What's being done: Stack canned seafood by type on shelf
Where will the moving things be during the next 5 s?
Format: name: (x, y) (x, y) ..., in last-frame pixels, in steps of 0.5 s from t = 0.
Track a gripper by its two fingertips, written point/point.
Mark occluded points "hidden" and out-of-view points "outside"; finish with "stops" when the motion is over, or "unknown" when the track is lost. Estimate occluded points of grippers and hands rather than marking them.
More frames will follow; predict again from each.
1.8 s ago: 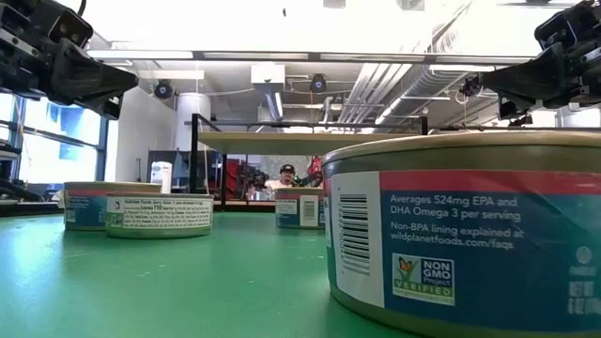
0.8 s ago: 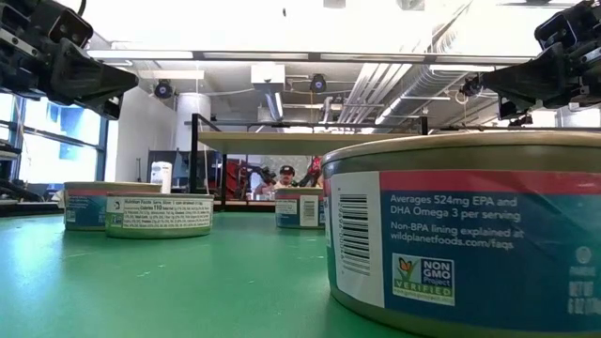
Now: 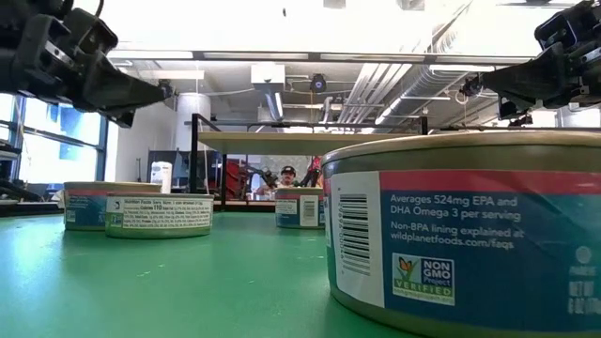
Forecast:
blue and pink tuna can: (113, 206) (113, 206) (113, 206) (113, 206) (113, 206) (114, 206) (109, 188) (124, 188) (126, 189) (123, 189) (115, 188)
robot's left gripper: (165, 95)/(165, 95) (179, 70)/(179, 70) (120, 125)/(120, 125) (113, 175)/(113, 175) (116, 184)/(116, 184) (116, 184)/(116, 184) (97, 201)/(97, 201) (101, 147)/(101, 147) (116, 145)/(121, 137) (105, 148)/(119, 143) (103, 149)/(120, 143)

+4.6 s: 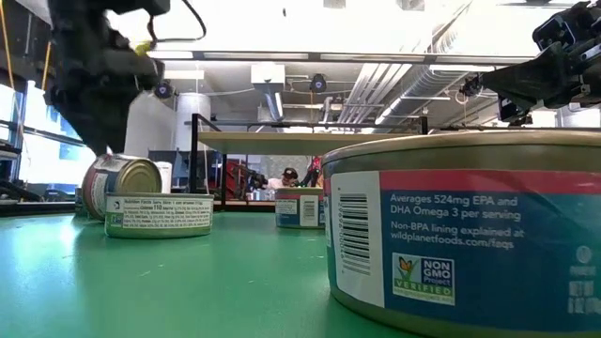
blue and pink tuna can: (122, 189) (113, 188) (112, 188) (116, 188) (120, 174) (174, 115) (248, 71) (244, 116) (244, 126) stops
robot's left gripper: (104, 157)/(119, 155) (101, 143)/(119, 139) (119, 143)/(145, 135) (114, 165)/(149, 163) (116, 179)/(138, 179) (161, 101)/(165, 89) (256, 59)/(258, 68) (245, 112)/(243, 123) (247, 117)/(243, 134) (247, 101)/(251, 105) (244, 115)/(245, 115)

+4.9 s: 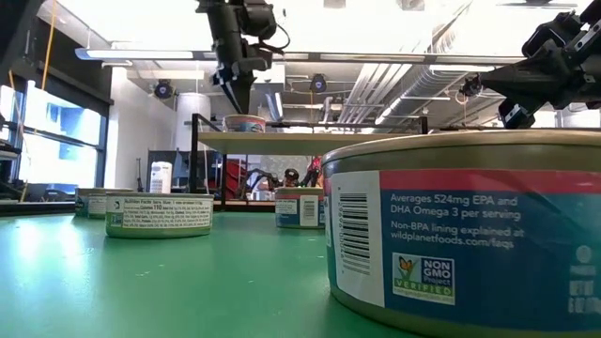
robot's left gripper: (243, 115)/(245, 115) (248, 124)/(248, 124) (239, 129)/(239, 129) (238, 123)/(238, 123) (246, 80)/(246, 80) (297, 48)/(297, 48) (310, 80)/(310, 80) (298, 108)/(298, 108) stops
robot's right gripper: (482, 81)/(482, 81) (482, 81)/(482, 81) (482, 81)/(482, 81) (482, 81)/(482, 81) (482, 77)/(482, 77) (489, 74)/(489, 74) (434, 155)/(434, 155) (404, 200)/(404, 200) (435, 214)/(435, 214) (476, 231)/(476, 231) (484, 233)/(484, 233)

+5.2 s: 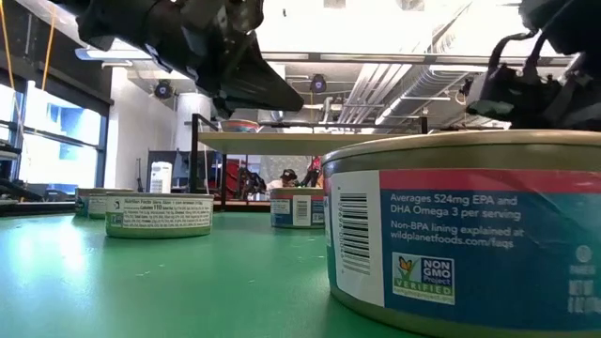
blue and pink tuna can: (300, 207) (300, 207) (300, 207) (300, 207) (300, 207) (300, 207) (300, 207) (292, 202) (287, 207) stops
robot's left gripper: (301, 106)/(301, 106) (321, 133)/(321, 133) (322, 132)/(322, 132) (322, 131)/(322, 131) (353, 97)/(353, 97) (365, 196)/(365, 196) (354, 208)/(354, 208) (335, 227)/(335, 227) (340, 202)/(340, 202) (354, 165)/(354, 165) (347, 201)/(347, 201)
robot's right gripper: (483, 227)/(483, 227) (476, 196)/(467, 191) (494, 196)/(479, 181) (454, 208)/(449, 206) (424, 143)/(417, 148) (500, 186)/(491, 188) (468, 163)/(443, 160) (444, 181)/(411, 155) (443, 192)/(402, 168) (440, 187)/(402, 163) (473, 182)/(423, 161)

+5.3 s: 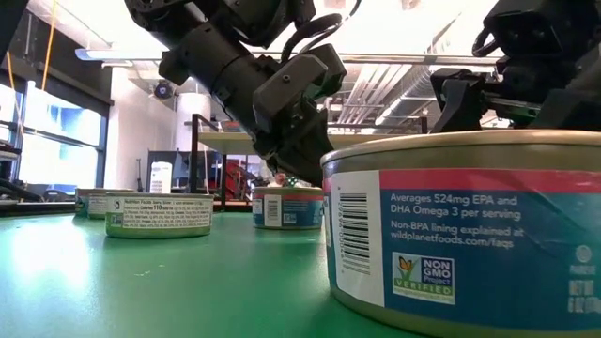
robot's left gripper: (345, 204)/(345, 204) (342, 206)/(342, 206) (338, 211)/(338, 211) (321, 229)/(321, 229) (325, 224)/(325, 224) (367, 160)/(367, 160) (370, 203)/(370, 203) (366, 190)/(366, 190) (356, 202)/(356, 202) (353, 205)/(353, 205) (349, 211)/(349, 211)
robot's right gripper: (474, 179)/(423, 158) (471, 175)/(421, 154) (461, 164)/(414, 144) (432, 199)/(388, 163) (428, 177)/(402, 155) (441, 197)/(417, 183) (461, 158)/(440, 155) (473, 138)/(451, 138) (464, 142)/(441, 138) (431, 195)/(409, 176) (423, 199)/(408, 186)

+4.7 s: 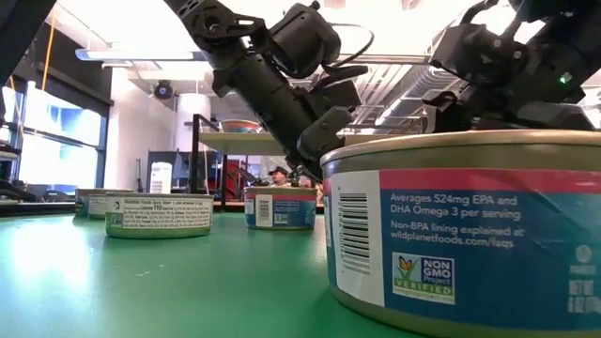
green seafood can: hidden hidden hidden hidden hidden hidden (360, 86) (363, 109) (359, 122) (358, 125) (358, 127)
robot's left gripper: (349, 209)/(349, 209) (360, 205)/(360, 205) (323, 196)/(323, 196) (325, 227)/(325, 227) (316, 218)/(316, 218) (284, 211)/(284, 211) (288, 140)/(288, 140) (340, 82)/(340, 82) (350, 85)/(350, 85) (347, 117)/(347, 117) (344, 91)/(344, 91)
robot's right gripper: (433, 197)/(408, 177) (436, 222)/(421, 212) (434, 216)/(411, 217) (389, 240)/(367, 232) (385, 230)/(376, 226) (412, 181)/(400, 183) (370, 89)/(377, 93) (366, 115)/(377, 118) (360, 128)/(371, 133) (359, 127)/(372, 132) (357, 95)/(371, 102)

